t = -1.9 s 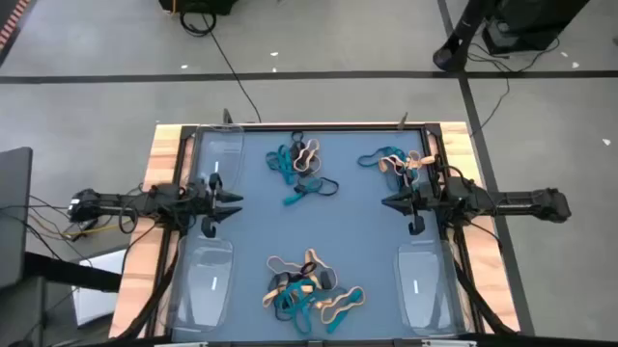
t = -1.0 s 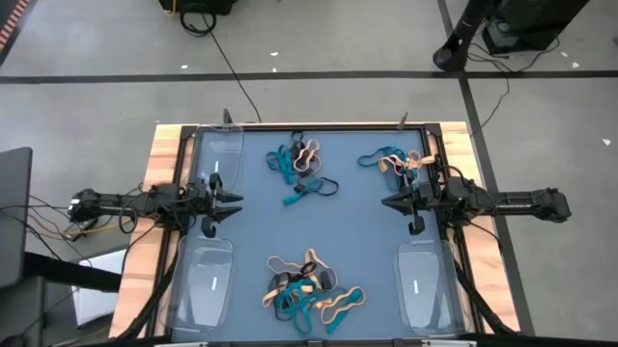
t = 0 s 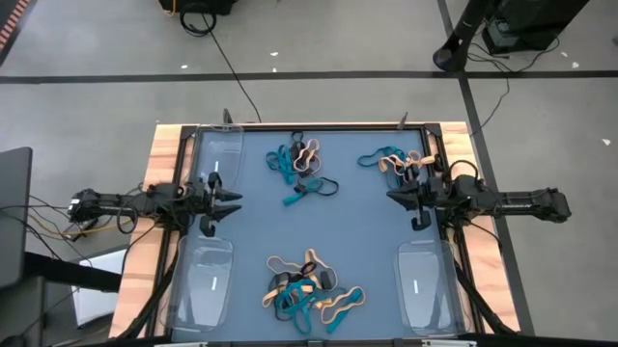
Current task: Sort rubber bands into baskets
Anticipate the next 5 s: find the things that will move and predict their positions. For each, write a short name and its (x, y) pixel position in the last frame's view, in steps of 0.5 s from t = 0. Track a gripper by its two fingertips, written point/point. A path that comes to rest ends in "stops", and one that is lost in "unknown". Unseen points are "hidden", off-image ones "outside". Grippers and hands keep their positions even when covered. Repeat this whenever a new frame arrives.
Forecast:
robot's left gripper: (242, 198)/(241, 208) (240, 191)/(240, 201) (244, 171)/(248, 179) (266, 160)/(269, 169) (281, 162)/(283, 171) (279, 168)/(281, 176) (283, 166)/(284, 170) (281, 165)/(283, 174) (278, 170)/(279, 172) (280, 161)/(281, 168) (279, 166)/(281, 177)
robot's right gripper: (386, 194)/(386, 192) (381, 183)/(381, 181) (373, 164)/(377, 158) (365, 165)/(369, 160) (361, 173)/(364, 168) (360, 180)/(362, 175) (358, 180)/(360, 174) (356, 185)/(358, 179) stops

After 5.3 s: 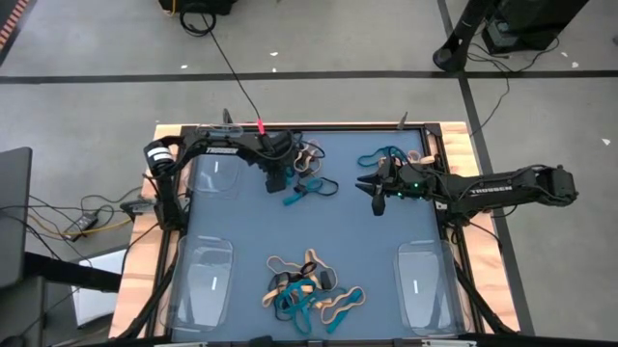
teal rubber band: hidden (284, 164) (266, 151) (241, 141) (223, 156) (220, 163) stops
robot's left gripper: (278, 167)/(279, 174) (279, 159)/(279, 160) (267, 138)/(267, 138) (231, 131)/(231, 131) (216, 147)/(218, 149) (223, 137)/(235, 147) (251, 137)/(261, 147) (274, 135)/(280, 148) (279, 137)/(284, 149) (284, 144)/(287, 151) (283, 143)/(283, 144)

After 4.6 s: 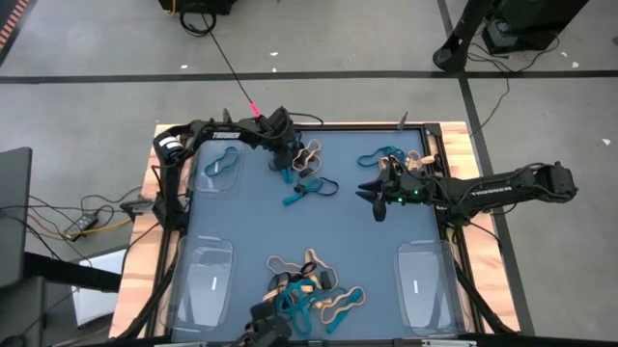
teal rubber band: (286, 164) (286, 165) (258, 146) (241, 156) (227, 162) (219, 163) (217, 163) (215, 162) hidden hidden (215, 162)
robot's left gripper: (284, 145)/(286, 150) (282, 142)/(282, 143) (257, 136)/(257, 136) (227, 137)/(227, 137) (206, 147)/(207, 147) (206, 144)/(207, 146) (208, 145)/(217, 151) (239, 151)/(247, 158) (275, 180)/(280, 188) (285, 195)/(290, 203) (285, 199)/(288, 203)

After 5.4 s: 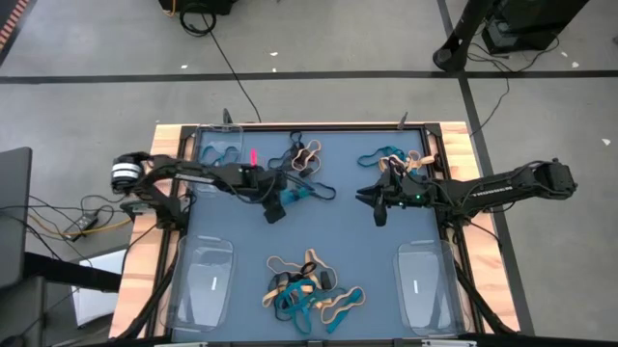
teal rubber band: (295, 195) (269, 174) (284, 203) (297, 197) (310, 188) (313, 188) (301, 175) (282, 165) (238, 156) (226, 160) (220, 168)
small black rubber band: (299, 190) (273, 172) (286, 207) (294, 197) (305, 185) hidden hidden (256, 231) stops
robot's left gripper: (275, 198)/(276, 198) (262, 178)/(262, 179) (274, 198)/(274, 198) (294, 190)/(294, 191) (305, 187)/(306, 187) (312, 182)/(312, 183) (294, 160)/(294, 161) (274, 160)/(274, 160) (232, 150)/(232, 151) (212, 146)/(213, 146) (212, 160)/(212, 161)
robot's right gripper: (355, 197)/(357, 192) (356, 193)/(358, 188) (357, 192)/(359, 187) (357, 195)/(359, 190) (345, 192)/(346, 187) (318, 193)/(319, 187) (318, 195)/(319, 190) (319, 199)/(321, 194) (320, 202)/(321, 196) stops

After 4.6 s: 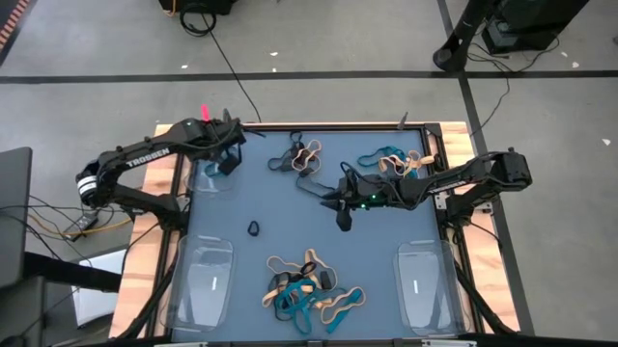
teal rubber band: (225, 160) (219, 170) (221, 174) stops
teal rubber band: (295, 297) (295, 297) (295, 297) (295, 297) (295, 297) (295, 297) (295, 297) (295, 297) (295, 297) (296, 289) (298, 269)
robot's left gripper: (213, 147)/(213, 148) (212, 161)/(213, 162) (206, 160)/(216, 169) (243, 177)/(250, 186) (273, 205)/(276, 215) (292, 216)/(293, 226) (287, 238)/(288, 249) (281, 258)/(279, 269) (280, 261)/(279, 273) (282, 262)/(281, 273) (288, 257)/(287, 268)
robot's right gripper: (321, 204)/(322, 198) (322, 208)/(323, 202) (328, 221)/(328, 215) (321, 246)/(318, 240) (322, 262)/(319, 255) (312, 248)/(312, 241) (300, 266)/(298, 259) (296, 290)/(294, 284) (301, 295)/(299, 291) (296, 286)/(296, 286) (293, 245)/(293, 244)

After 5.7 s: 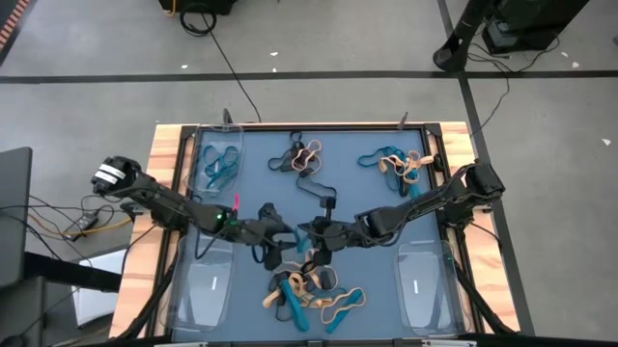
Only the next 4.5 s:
teal rubber band: (302, 241) (302, 235) (297, 226) (292, 221) (290, 219) (288, 217) (253, 196) (217, 174) (210, 177) (214, 173)
robot's left gripper: (294, 232)/(296, 245) (295, 227)/(298, 240) (296, 220)/(299, 233) (296, 212)/(300, 224) (298, 216)/(298, 217) (296, 215)/(296, 215) (265, 197)/(265, 197) (231, 173)/(231, 173) (214, 163)/(214, 163) (209, 162)/(214, 164)
robot's right gripper: (302, 226)/(302, 226) (305, 218)/(305, 217) (307, 214)/(307, 213) (306, 217)/(306, 217) (306, 217)/(306, 217) (305, 218)/(306, 216) (307, 221)/(309, 215) (308, 224)/(310, 218) stops

